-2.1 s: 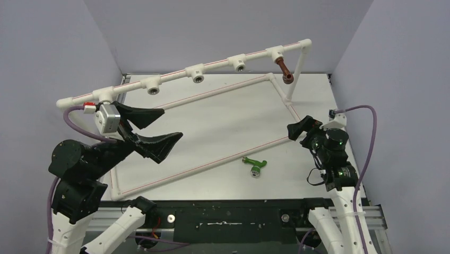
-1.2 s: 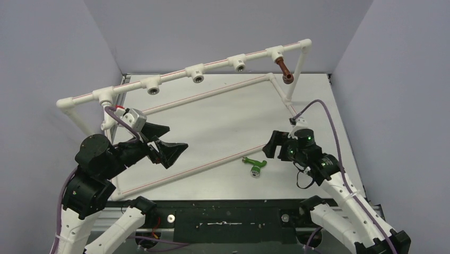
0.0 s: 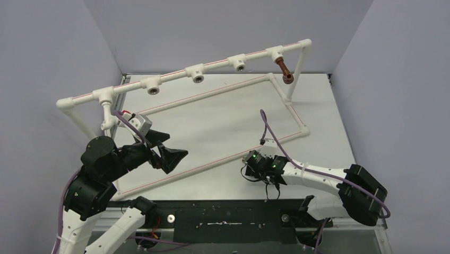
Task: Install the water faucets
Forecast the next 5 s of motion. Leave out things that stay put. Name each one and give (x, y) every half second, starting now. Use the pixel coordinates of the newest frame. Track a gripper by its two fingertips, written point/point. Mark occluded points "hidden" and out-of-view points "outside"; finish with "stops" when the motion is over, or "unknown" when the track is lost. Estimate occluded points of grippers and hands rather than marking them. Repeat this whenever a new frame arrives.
green faucet: (255, 166) (255, 165) (243, 161) (230, 161) (216, 171) (207, 173) (201, 164) (199, 158) (201, 159) (202, 163) (203, 166)
robot's left gripper: (169, 134)/(187, 150) (170, 136)/(188, 152) (173, 139)/(190, 153) (176, 144)/(192, 155) (178, 151)/(194, 159) (185, 163)/(199, 171) (193, 170)/(202, 176) (199, 170)/(202, 173) (200, 172)/(202, 174) (201, 176)/(203, 178) (201, 181)/(202, 183)
robot's right gripper: (250, 170)/(264, 172) (251, 171)/(260, 172) (246, 168)/(254, 168) (232, 169)/(239, 164) (222, 179)/(225, 169) (215, 176)/(214, 166) (208, 170)/(209, 159) (204, 165)/(207, 154) (206, 169)/(211, 152) (219, 166)/(224, 144) (209, 171)/(212, 152)

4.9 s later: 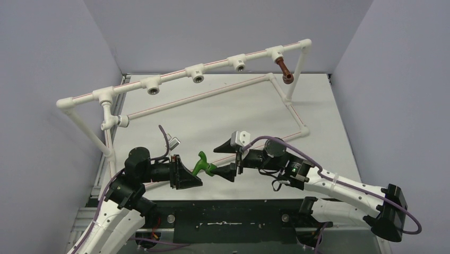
green faucet: (203, 166) (202, 167) (203, 168) (204, 168) (209, 168) (208, 168) (206, 167) (207, 167) (207, 164) (205, 154) (200, 148)
robot's left gripper: (201, 180)/(202, 182) (201, 182)/(202, 184) (201, 183)/(202, 185) (201, 178)/(202, 185) (204, 174)/(205, 180) (204, 172)/(198, 178) (202, 173)/(196, 177) (201, 174)/(199, 176) (202, 170)/(200, 172) (198, 159)/(199, 164) (191, 153)/(194, 158)
robot's right gripper: (211, 170)/(214, 151) (203, 170)/(205, 157) (197, 164)/(198, 158) (199, 163)/(199, 159) (213, 165)/(213, 159) (209, 165)/(209, 158) (210, 167)/(210, 160) (211, 168)/(210, 161) (223, 180)/(222, 155) (226, 169)/(230, 147) (224, 160)/(228, 149)

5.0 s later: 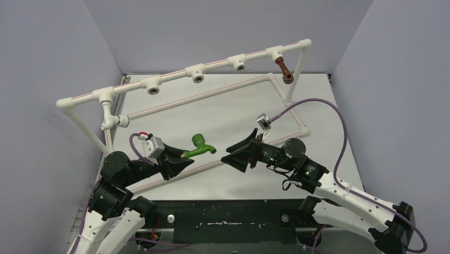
green faucet: (200, 147) (198, 152) (198, 157) (198, 159) (199, 159) (201, 159) (212, 154) (225, 146) (235, 138) (239, 121) (250, 93)
robot's left gripper: (190, 152)/(193, 158) (189, 155)/(192, 162) (189, 159)/(191, 166) (189, 160)/(192, 168) (189, 161)/(192, 168) (190, 160)/(193, 169) (185, 153)/(191, 174) (174, 130)/(186, 145) (147, 91)/(165, 98) (132, 80)/(152, 80) (115, 67)/(136, 65)
robot's right gripper: (222, 158)/(227, 149) (214, 155)/(215, 155) (205, 157)/(206, 158) (203, 162)/(203, 162) (203, 163)/(204, 163) (205, 163)/(206, 163) (216, 159)/(218, 158) (230, 152)/(233, 150) (236, 147)/(239, 145) (238, 128)/(243, 126) (249, 98)/(254, 97)

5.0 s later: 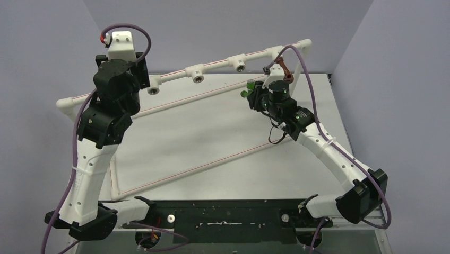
green faucet: (250, 91) (259, 79) (269, 70) hidden hidden hidden (276, 94) (251, 107) (238, 117) (229, 120) (219, 119)
white pipe frame with fittings: (188, 114) (188, 114) (193, 114) (206, 113) (224, 114) stops
robot's left gripper: (114, 67)/(135, 65) (108, 66)/(128, 63) (118, 74)/(136, 72) (139, 73)/(155, 72) (162, 77)/(176, 78) (159, 76)/(175, 76) (144, 73)/(163, 72) (120, 74)/(141, 70) (118, 85)/(137, 80) (115, 82)/(134, 76) (115, 80)/(134, 73)
robot's right gripper: (249, 97)/(254, 97) (257, 83)/(262, 83) (267, 74)/(272, 75) (280, 69)/(285, 70) (296, 68)/(301, 69) (292, 86)/(297, 87) (278, 95)/(283, 96) (251, 115)/(255, 113) (240, 125)/(243, 122) (231, 127)/(235, 123) (221, 124)/(226, 120)

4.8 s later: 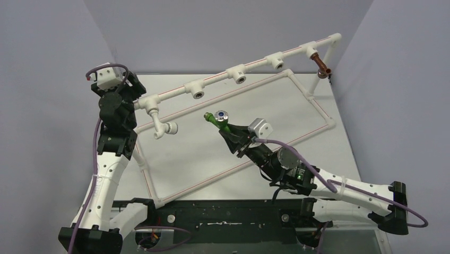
green faucet: (219, 121) (217, 114) (207, 109) (204, 110) (202, 109) (202, 106) (201, 105) (201, 104) (202, 103) (204, 101) (206, 102)
robot's right gripper: (221, 128)/(226, 124) (217, 120)/(222, 116) (209, 116)/(215, 112) (206, 118)/(210, 114) (207, 115)/(211, 111) (207, 112)/(211, 108) (206, 111)/(210, 107) (205, 110)/(209, 106) stops

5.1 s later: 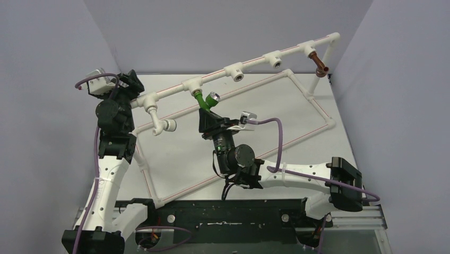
robot's right gripper: (203, 108)/(207, 108) (201, 108)/(204, 110) (201, 107)/(203, 110) (200, 107)/(203, 110) (195, 107)/(199, 111) (195, 110)/(198, 112) (195, 113)/(198, 114) (195, 112)/(198, 113) (194, 110)/(195, 112) stops

